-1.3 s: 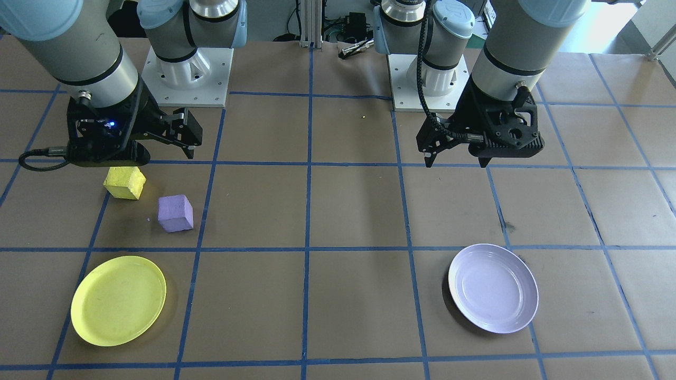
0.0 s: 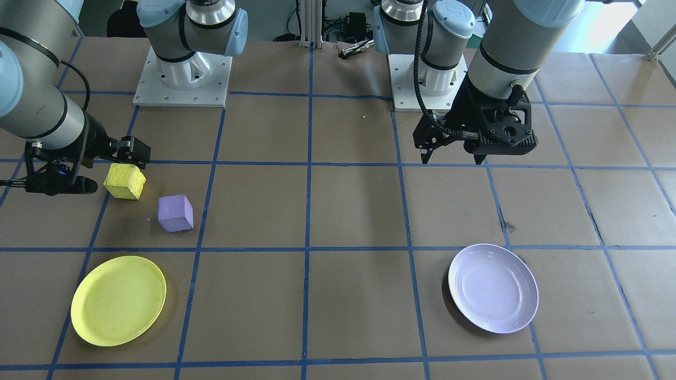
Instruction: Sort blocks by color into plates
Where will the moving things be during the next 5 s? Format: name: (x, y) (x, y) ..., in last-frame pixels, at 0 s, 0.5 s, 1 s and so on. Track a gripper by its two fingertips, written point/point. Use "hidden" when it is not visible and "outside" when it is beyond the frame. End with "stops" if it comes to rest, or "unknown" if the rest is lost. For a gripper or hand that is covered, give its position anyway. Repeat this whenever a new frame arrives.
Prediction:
yellow block: (125, 183) (125, 183) (125, 183) (121, 185) (111, 197) (116, 261) (119, 273) (122, 278) stops
purple block: (175, 212) (175, 212) (175, 212) (175, 212) (175, 212) (175, 212) (175, 212) (175, 212) (177, 212) (183, 214) (190, 216)
left gripper: (144, 167)/(93, 173) (143, 173)/(99, 179) (142, 179)/(106, 184) (138, 184)/(105, 189) (127, 193)/(93, 198) (131, 253)/(99, 262) (142, 248)/(104, 258) (155, 234)/(110, 245) (168, 222)/(119, 233) (183, 217)/(142, 227) (198, 211)/(166, 221)

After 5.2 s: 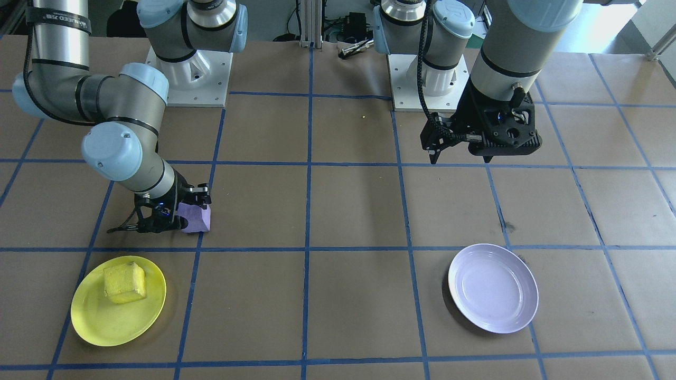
purple block: (193, 216) (252, 207) (311, 198) (351, 195) (352, 203) stops
left gripper: (206, 209)/(177, 218) (266, 202)/(237, 208) (326, 195)/(296, 197) (359, 187)/(325, 188) (335, 179)/(286, 181) (277, 156)/(221, 156) (199, 123)/(140, 119) (192, 117)/(133, 114) stops
right gripper: (433, 164)/(487, 161) (435, 164)/(489, 162) (438, 165)/(492, 163) (439, 166)/(492, 164) (436, 167)/(490, 164) (403, 164)/(455, 164) (350, 159)/(400, 163) (340, 180)/(386, 184) (334, 203)/(375, 207) (333, 209)/(372, 214) (334, 208)/(372, 213)

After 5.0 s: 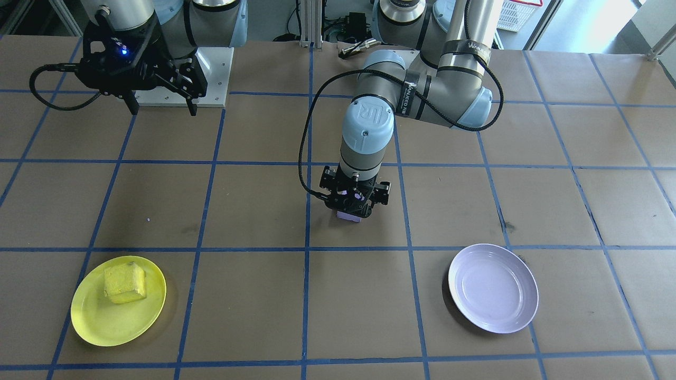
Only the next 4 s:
purple block: (353, 206) (353, 206) (353, 206) (371, 212) (429, 233) (488, 253) (510, 291) (499, 301) (481, 292)
right gripper: (334, 208)/(372, 213) (336, 208)/(370, 213) (338, 207)/(368, 212) (358, 213)/(386, 218) (417, 233)/(446, 238) (476, 252)/(507, 257) (504, 275)/(546, 284) (507, 253)/(556, 259) (506, 206)/(558, 203)

